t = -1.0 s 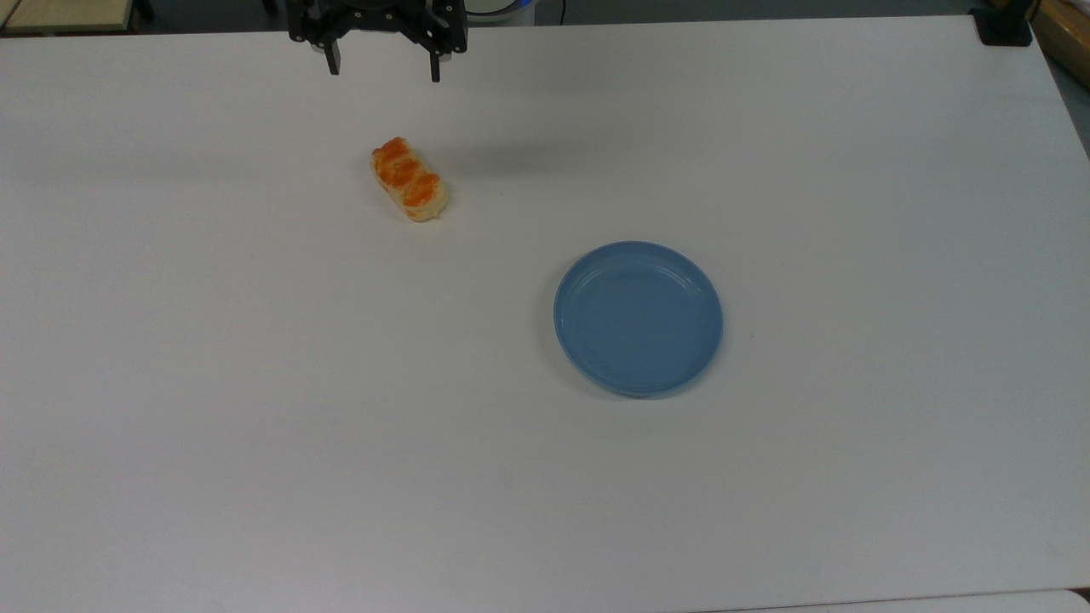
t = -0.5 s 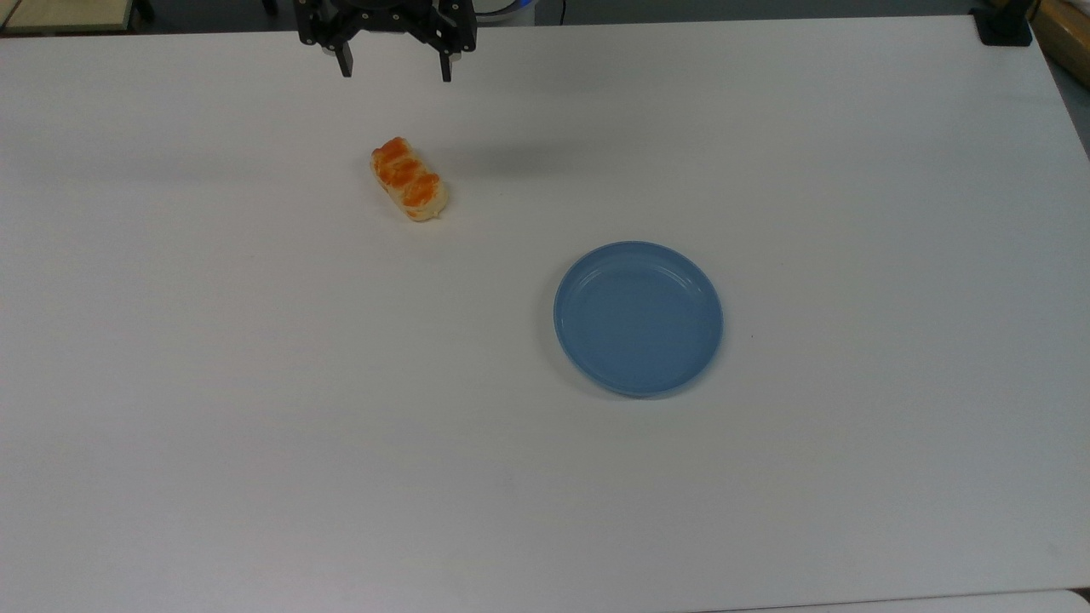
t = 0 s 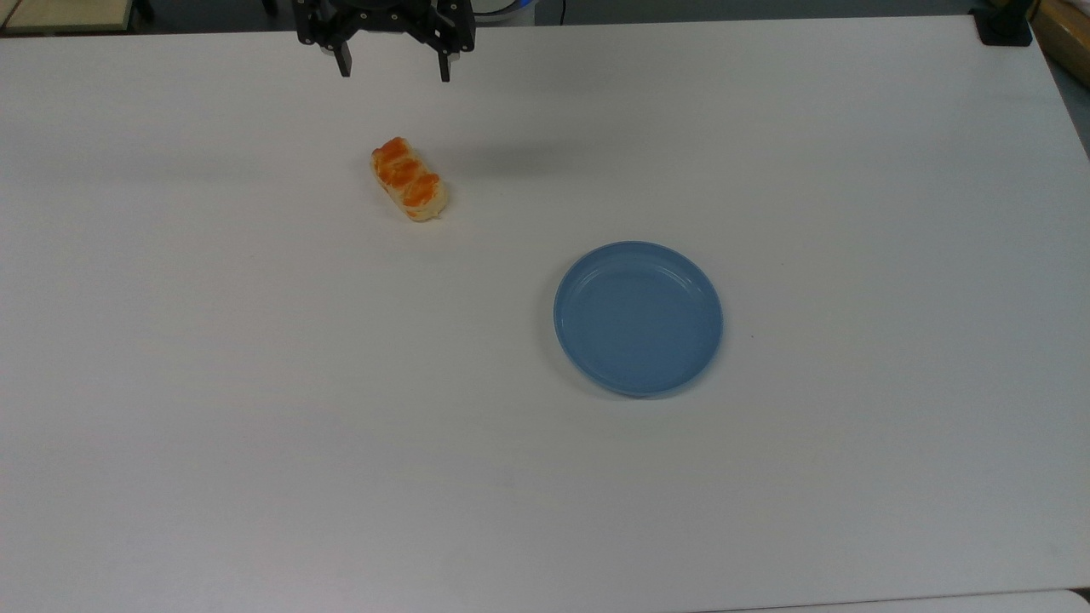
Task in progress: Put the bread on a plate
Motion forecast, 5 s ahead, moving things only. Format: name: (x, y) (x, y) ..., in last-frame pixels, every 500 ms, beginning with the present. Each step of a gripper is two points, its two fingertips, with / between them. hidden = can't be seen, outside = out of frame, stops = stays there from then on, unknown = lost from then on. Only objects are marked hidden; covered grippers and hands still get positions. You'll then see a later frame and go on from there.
golden-brown bread roll: (409, 179) (409, 179) (409, 179) (409, 179) (409, 179) (409, 179) (407, 180) (397, 169) (400, 143) (461, 138) (546, 173)
gripper: (349, 70)/(440, 75) (349, 70)/(440, 75) (363, 80)/(451, 83) (372, 131)/(448, 116) (371, 155)/(438, 131) (374, 178)/(435, 150) (386, 186)/(426, 168) (388, 182)/(410, 172) (369, 144)/(397, 136) (446, 137)/(475, 131) (536, 180)/(566, 177)

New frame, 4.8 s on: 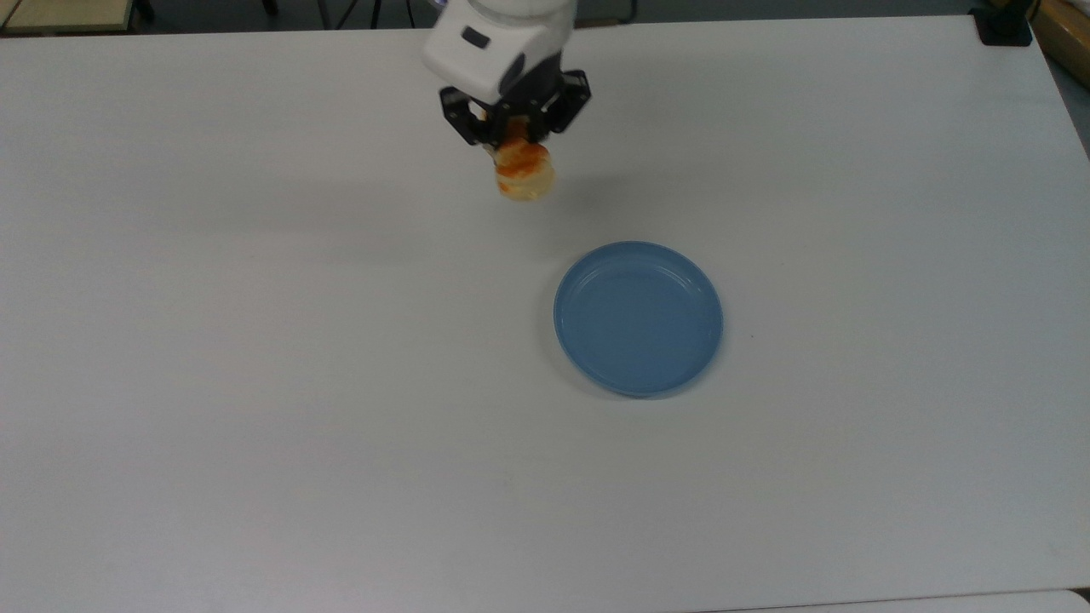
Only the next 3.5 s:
golden-brown bread roll: (518, 152) (583, 200) (636, 243) (646, 255) (657, 284) (666, 318) stops
gripper: (496, 155)/(526, 151) (561, 199)/(591, 197) (610, 244)/(642, 243) (622, 249)/(660, 250) (617, 269)/(681, 277) (605, 273)/(683, 285) (559, 210)/(645, 223) (469, 124)/(562, 136)

